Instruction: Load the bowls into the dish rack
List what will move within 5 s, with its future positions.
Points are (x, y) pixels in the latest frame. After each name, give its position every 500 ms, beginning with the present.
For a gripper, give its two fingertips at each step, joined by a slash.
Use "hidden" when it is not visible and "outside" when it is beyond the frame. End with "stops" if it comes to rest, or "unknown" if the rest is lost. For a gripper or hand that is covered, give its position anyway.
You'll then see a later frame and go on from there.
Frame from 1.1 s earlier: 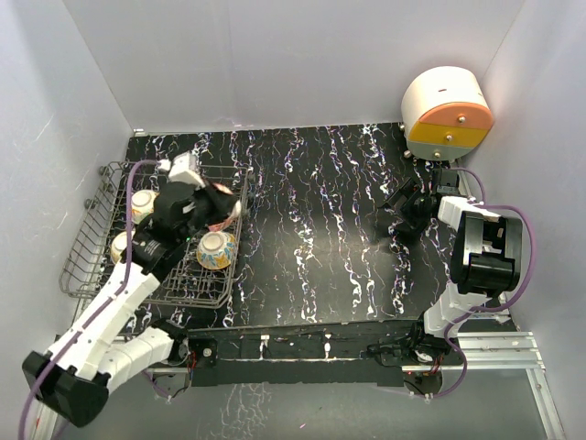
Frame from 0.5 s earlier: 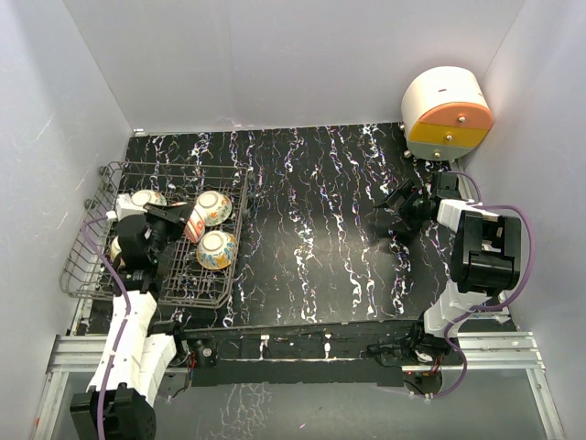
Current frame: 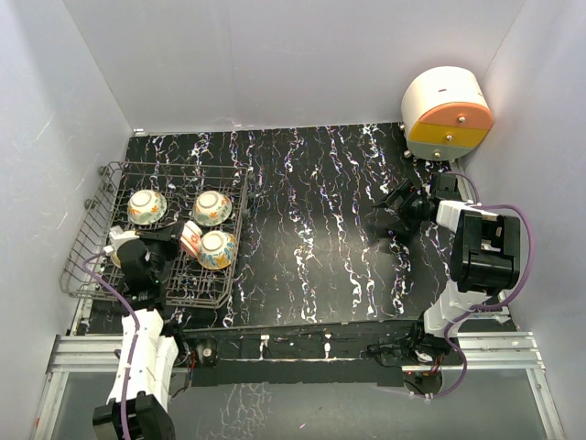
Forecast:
white bowl with red pattern: (189, 238) (184, 246) (182, 255) (182, 254) (183, 240) (185, 243) (187, 248) (187, 261) (189, 275) stops
robot's left gripper: (182, 223)/(182, 221) (175, 232)/(175, 230) (172, 243)/(171, 240) (172, 240)/(171, 238) (173, 227)/(172, 225) (175, 235)/(173, 233) (179, 246)/(176, 238) (179, 271)/(176, 255) (176, 292)/(175, 259) (170, 284)/(173, 248) (154, 219)/(170, 187)
robot's right gripper: (374, 206)/(388, 226) (373, 206)/(388, 226) (372, 205)/(386, 225) (372, 205)/(385, 225) (371, 205)/(385, 225) (370, 204)/(384, 224) (370, 203)/(383, 223) (370, 203)/(383, 223) (370, 203)/(383, 223) (368, 202)/(383, 222) (311, 177)/(335, 187)

